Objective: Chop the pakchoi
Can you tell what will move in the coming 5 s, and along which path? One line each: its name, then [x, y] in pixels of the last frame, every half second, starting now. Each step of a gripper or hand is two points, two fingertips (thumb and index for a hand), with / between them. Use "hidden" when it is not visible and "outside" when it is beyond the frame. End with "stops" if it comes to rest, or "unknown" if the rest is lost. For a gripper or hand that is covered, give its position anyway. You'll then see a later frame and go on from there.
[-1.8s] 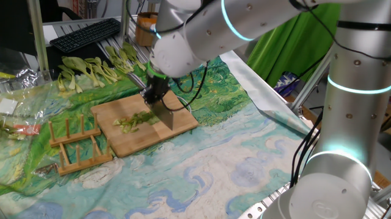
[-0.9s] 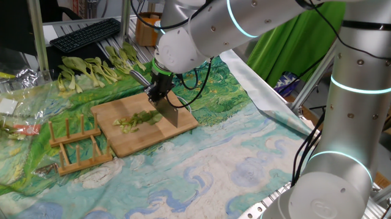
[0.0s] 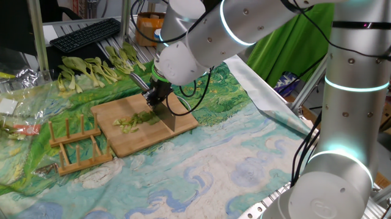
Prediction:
steel cleaver: [158, 107] [160, 109] [161, 110] [157, 107] [157, 107] [157, 106] [152, 105] [147, 104] [137, 104] [127, 108] [112, 119]
gripper: [152, 107]/[152, 107] [154, 108]/[154, 108] [154, 110]/[155, 110] [150, 106]/[150, 106] [148, 107]/[149, 106] [151, 106]/[151, 106] [151, 105]/[151, 105] [144, 103]/[144, 103] [130, 104]/[130, 104] [118, 109]/[118, 109] [107, 117]/[107, 117]

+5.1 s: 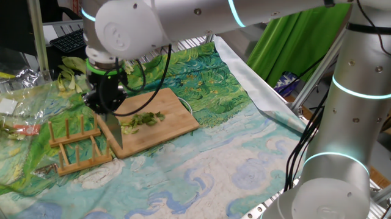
steel cleaver: [109, 121] [106, 123] [105, 124] [105, 125] [108, 123] [103, 125] [100, 128] [99, 131] [99, 135] [99, 140] [99, 143]
gripper: [105, 118]/[106, 118] [101, 121]/[102, 121] [102, 122]/[103, 122] [102, 121]/[102, 121] [102, 122]/[102, 122] [96, 124]/[96, 124] [92, 125]/[93, 125] [93, 128]/[94, 127] [94, 133]/[95, 132] [94, 136]/[94, 136] [93, 137]/[94, 137]

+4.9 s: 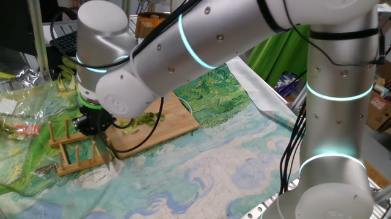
gripper: [93, 136]/[94, 136] [94, 137]/[94, 137] [93, 137]/[94, 136] [93, 137]/[94, 137] [90, 137]/[97, 135] [87, 138]/[99, 135] [89, 135]/[101, 132] [93, 131]/[106, 128] [108, 125]/[116, 122] [126, 121]/[126, 121] [132, 113]/[132, 113]

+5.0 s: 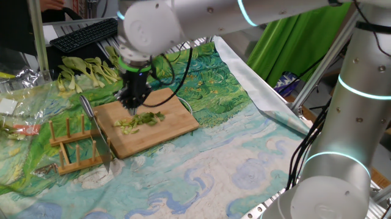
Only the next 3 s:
human hand: [61, 1]/[63, 5] [61, 13]/[63, 18] [62, 16]/[64, 21] [62, 16]/[64, 21] [75, 19]/[78, 22] [92, 22]/[96, 22] [105, 24]/[110, 23]
gripper: [132, 113]/[132, 113] [138, 111]/[138, 111] [138, 111]/[138, 111] [138, 111]/[138, 111] [151, 111]/[151, 111] [162, 114]/[162, 114] [166, 114]/[166, 114]

